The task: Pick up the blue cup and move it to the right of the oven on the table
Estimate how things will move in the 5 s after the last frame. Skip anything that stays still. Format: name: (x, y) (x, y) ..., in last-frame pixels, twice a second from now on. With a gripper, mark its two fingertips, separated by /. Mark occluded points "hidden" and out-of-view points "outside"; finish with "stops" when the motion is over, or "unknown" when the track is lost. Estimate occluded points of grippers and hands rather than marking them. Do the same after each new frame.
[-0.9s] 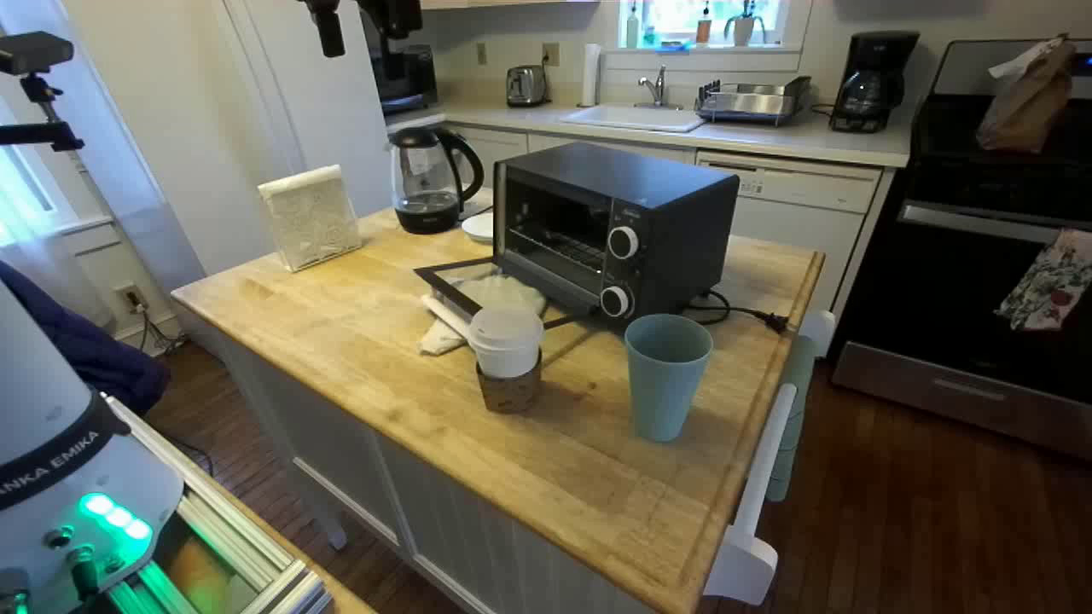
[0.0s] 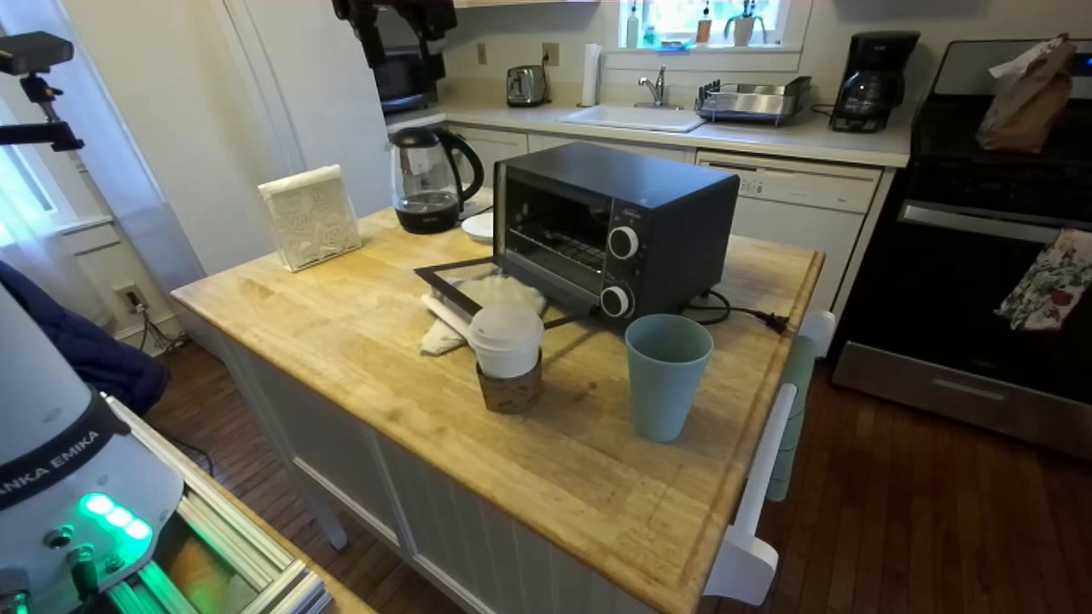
blue cup: (665, 375) (665, 375) (665, 375) (665, 375) (665, 375) (665, 375) (667, 369) (680, 318) (693, 268) (577, 125) (498, 80)
gripper: (438, 80)/(384, 69) (520, 157)/(445, 144) (571, 203)/(492, 186) (670, 234)/(578, 242) (708, 305)/(620, 315) (681, 326)/(601, 334) (656, 347)/(616, 349) (640, 363)/(636, 363) (654, 258)/(650, 260) (543, 118)/(540, 120) (455, 66)/(452, 69)

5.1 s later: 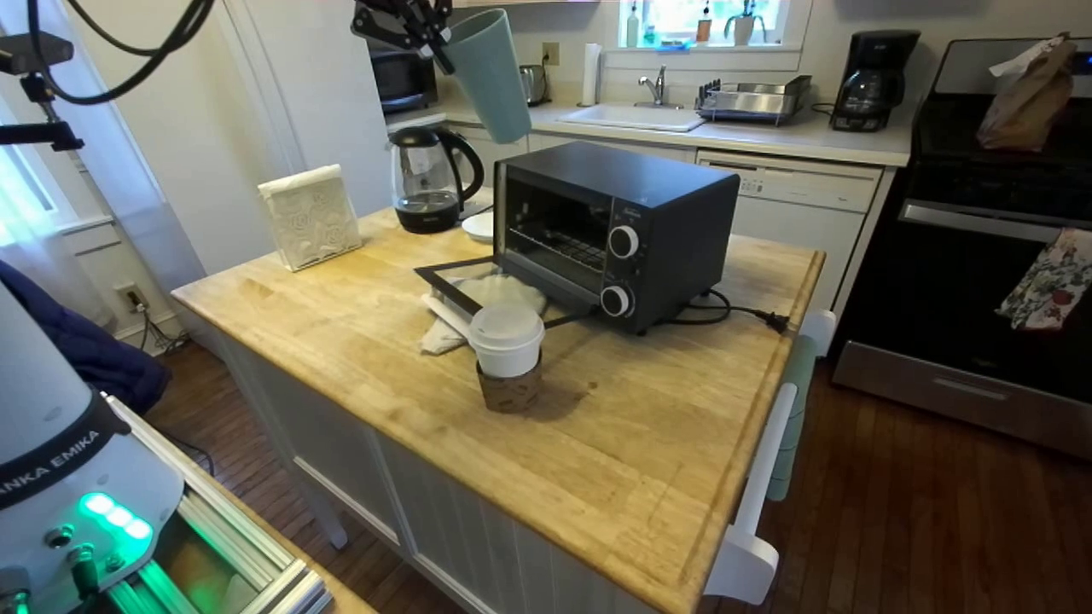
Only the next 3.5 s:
blue cup: (488, 75) (463, 121) (438, 167) (432, 198) (435, 210) (438, 219) (441, 224) (445, 228)
gripper: (455, 68)/(453, 70) (412, 72)/(410, 74) (402, 150)/(400, 151) (423, 194)/(422, 195) (426, 199)/(425, 200) (424, 208)/(423, 209) (429, 212)/(428, 213) (435, 214)/(431, 218)

